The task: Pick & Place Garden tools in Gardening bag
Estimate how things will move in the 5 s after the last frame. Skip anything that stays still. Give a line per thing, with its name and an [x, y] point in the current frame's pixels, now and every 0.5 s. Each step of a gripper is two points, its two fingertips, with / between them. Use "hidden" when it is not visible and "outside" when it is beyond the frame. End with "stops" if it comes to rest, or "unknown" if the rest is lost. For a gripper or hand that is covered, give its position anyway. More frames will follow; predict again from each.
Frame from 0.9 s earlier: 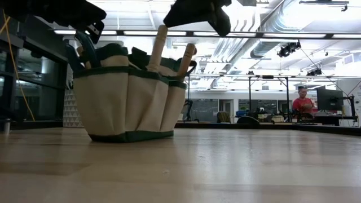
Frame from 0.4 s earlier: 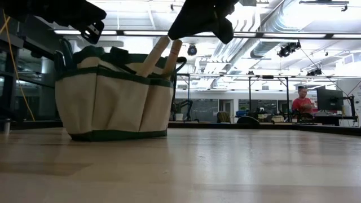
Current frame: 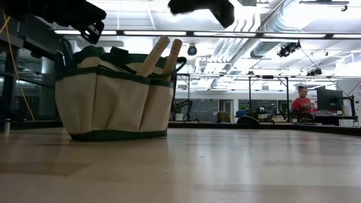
robot's left gripper: [104, 15]/[104, 15] [104, 16]/[104, 16] [103, 18]/[103, 18] [103, 18]/[103, 18] [103, 18]/[103, 18] [103, 18]/[103, 18] [103, 18]/[103, 18] [103, 18]/[103, 18] [97, 12]/[97, 12] [53, 18]/[53, 18] [63, 12]/[63, 12]
robot's right gripper: [169, 9]/[171, 12] [216, 20]/[216, 25] [268, 33]/[266, 37] [278, 34]/[275, 38] [281, 48]/[278, 51] [290, 38]/[285, 41] [297, 46]/[293, 50] stops

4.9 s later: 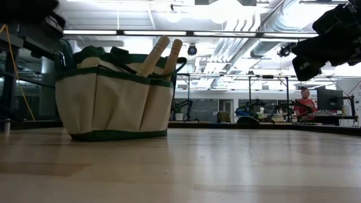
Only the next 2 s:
robot's left gripper: [55, 5]/[55, 5] [72, 26]/[72, 26] [81, 36]/[81, 36] [81, 46]/[81, 46] [81, 46]/[81, 46]

